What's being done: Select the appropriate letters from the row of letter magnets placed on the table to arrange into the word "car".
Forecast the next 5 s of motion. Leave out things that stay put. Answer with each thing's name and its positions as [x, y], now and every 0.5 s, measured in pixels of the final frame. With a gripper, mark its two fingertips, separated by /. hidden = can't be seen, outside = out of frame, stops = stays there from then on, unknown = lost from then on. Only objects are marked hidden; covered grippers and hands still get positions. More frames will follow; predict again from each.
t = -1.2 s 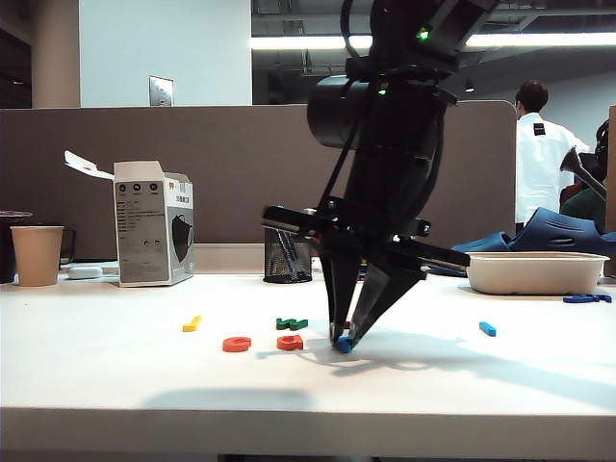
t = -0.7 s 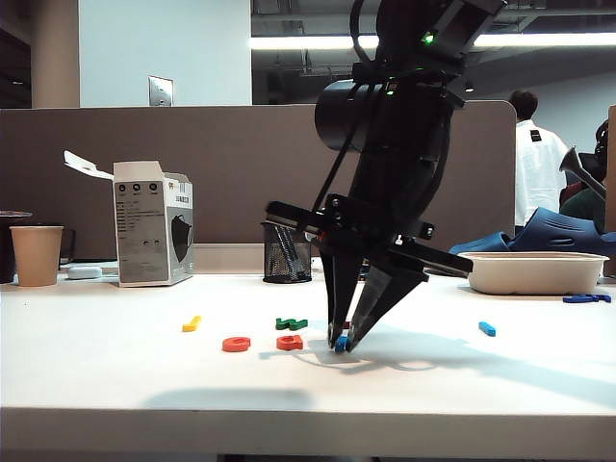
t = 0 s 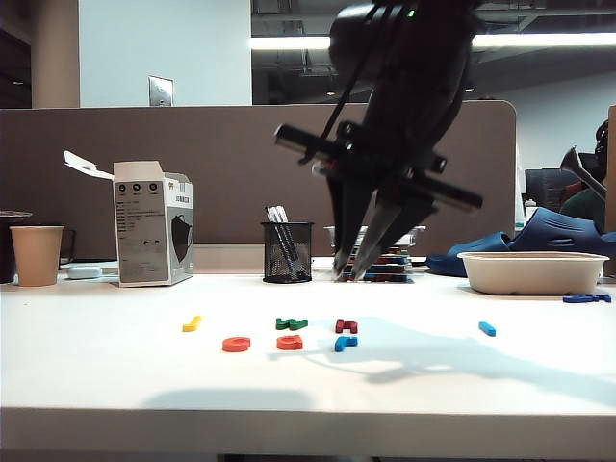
robot's right gripper: [339, 275]/[353, 279] [441, 142]/[441, 142] outside outside outside outside outside outside outside outside outside

